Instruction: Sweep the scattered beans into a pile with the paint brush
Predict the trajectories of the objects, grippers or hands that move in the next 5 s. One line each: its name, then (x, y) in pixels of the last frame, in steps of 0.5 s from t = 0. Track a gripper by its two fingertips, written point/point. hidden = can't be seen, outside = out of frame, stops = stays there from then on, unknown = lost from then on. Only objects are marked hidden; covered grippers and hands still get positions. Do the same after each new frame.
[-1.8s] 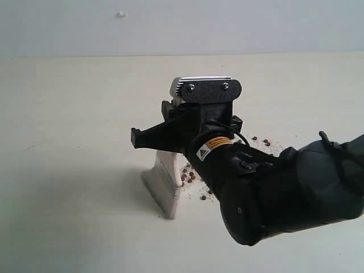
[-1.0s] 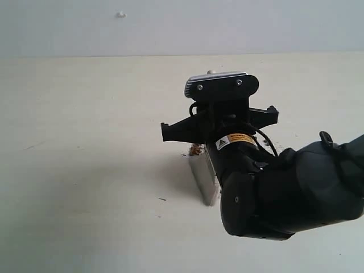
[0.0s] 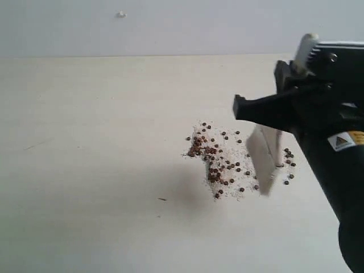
wooden paint brush: (276, 130) (332, 126) (344, 110) (350, 111) (337, 132) (316, 132) (295, 127) (274, 122) (319, 110) (315, 108) (275, 114)
brown beans and white grains: (238, 160) (238, 160) (238, 160) (238, 160) (238, 160) (234, 161) (228, 161) (223, 161) stops
robot's right gripper: (279, 69)/(287, 69) (343, 70)/(351, 70) outside (330, 53)/(337, 52) (342, 76)/(349, 75) (310, 88)/(315, 88) (279, 87)/(283, 89) (281, 72)/(286, 74) (312, 49)/(318, 50) (333, 53)/(340, 53) (273, 66)/(278, 66)

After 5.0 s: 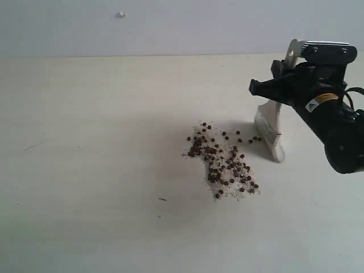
wooden paint brush: (275, 114) (274, 106) (273, 98) (258, 84) (230, 73) (218, 85) (222, 103) (221, 95) (225, 75) (217, 93) (203, 100)
robot's right gripper: (273, 66)/(278, 66) (232, 73)/(237, 73) (249, 53)/(254, 53) (239, 35)/(243, 33) (207, 33)/(209, 31) (200, 51)/(201, 50) (199, 74)/(200, 75) (199, 55)/(200, 55) (206, 29)/(208, 30) (228, 31)/(231, 33) (230, 56)/(235, 59)

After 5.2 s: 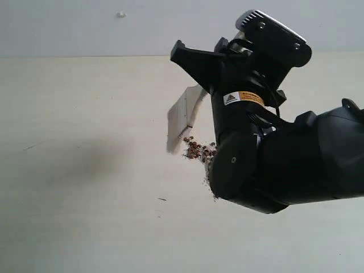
wooden paint brush: (196, 100) (193, 97) (190, 108) (189, 110) (187, 112) (184, 116) (186, 114) (180, 104) (159, 85) (139, 108) (168, 91)
robot's right gripper: (218, 44)/(224, 47) (213, 41)/(219, 44) (205, 54)/(211, 57) (206, 56)/(212, 59) (201, 62)/(207, 65) (200, 63)/(206, 66) (200, 63)/(206, 66) (203, 48)/(209, 51) (172, 19)/(178, 21) (149, 56)/(155, 57) (183, 44)/(188, 46)

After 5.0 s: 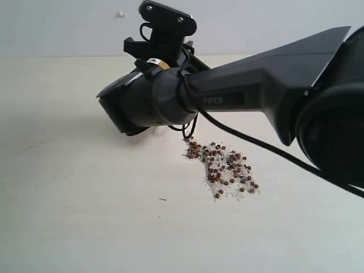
wooden paint brush: (168, 91) (178, 99) (188, 106) (198, 111) (198, 106) (185, 77) (156, 111) (157, 125) (158, 139) (159, 154) (185, 144)
robot's right gripper: (183, 44)/(188, 46) (202, 60)/(207, 62) (204, 65)/(208, 66) (204, 67)/(208, 67) (202, 62)/(207, 62) (195, 33)/(201, 34) (162, 51)/(168, 51) (146, 71)/(154, 69) (147, 72)/(154, 70) (147, 72)/(154, 70) (152, 65)/(158, 61)

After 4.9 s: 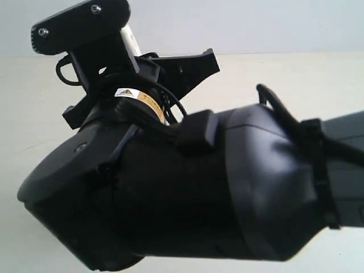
wooden paint brush: (168, 148) (232, 132) (297, 115) (295, 139) (265, 168) (240, 158) (218, 147) (215, 137) (244, 135) (270, 163) (266, 156)
brown beans and white grains: (225, 168) (225, 168) (225, 168) (225, 168) (225, 168) (225, 166) (224, 163) (221, 160) stops
robot's right gripper: (144, 67)/(151, 64) (237, 40)/(245, 36) (275, 36)/(282, 32) (240, 88)/(243, 84) (227, 128)/(228, 125) (188, 132)/(189, 129) (181, 113)/(182, 110) (178, 101)/(179, 99) (191, 98)/(191, 95) (212, 137)/(212, 134) (209, 136)/(210, 134)

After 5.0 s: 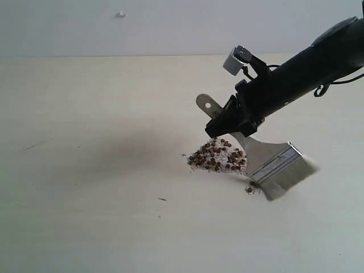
wooden paint brush: (266, 156) (263, 137) (259, 127) (252, 133) (245, 136) (246, 124) (250, 143) (257, 137) (265, 124) (274, 111) (298, 112)
robot's right gripper: (207, 134)/(208, 132) (194, 109)/(195, 107) (204, 119)/(205, 116) (196, 120)/(197, 118) (191, 105)/(193, 103) (190, 87)/(191, 85) (195, 114)/(195, 112) (188, 106)/(189, 104) (188, 96)/(189, 94) (224, 51)/(228, 50) (257, 65)/(262, 64)

